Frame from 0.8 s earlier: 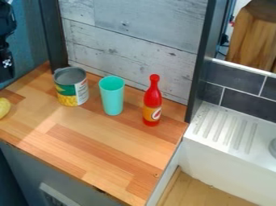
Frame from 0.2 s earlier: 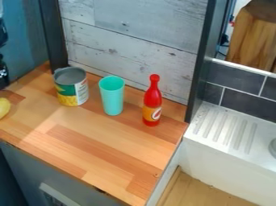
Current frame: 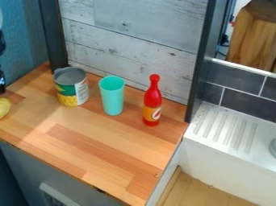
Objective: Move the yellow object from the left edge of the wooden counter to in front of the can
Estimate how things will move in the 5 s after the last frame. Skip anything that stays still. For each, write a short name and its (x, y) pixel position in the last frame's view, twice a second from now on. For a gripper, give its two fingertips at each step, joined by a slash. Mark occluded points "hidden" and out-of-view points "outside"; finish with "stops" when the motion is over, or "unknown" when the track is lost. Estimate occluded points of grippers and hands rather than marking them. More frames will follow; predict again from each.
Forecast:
yellow toy potato: (1, 108) (1, 108) (1, 108) (2, 109) (2, 109) (8, 94) (18, 92) (34, 106) (49, 121) (61, 133) (59, 130)
black robot gripper: (0, 94)/(0, 85) (1, 109)/(0, 99) (2, 113)/(0, 103) (5, 114)/(0, 105) (8, 116)/(0, 107) (15, 100)/(3, 91) (26, 97)/(11, 88) (41, 113)/(26, 103) (56, 128)/(41, 119) (68, 138)/(52, 128) (65, 127)/(48, 117)

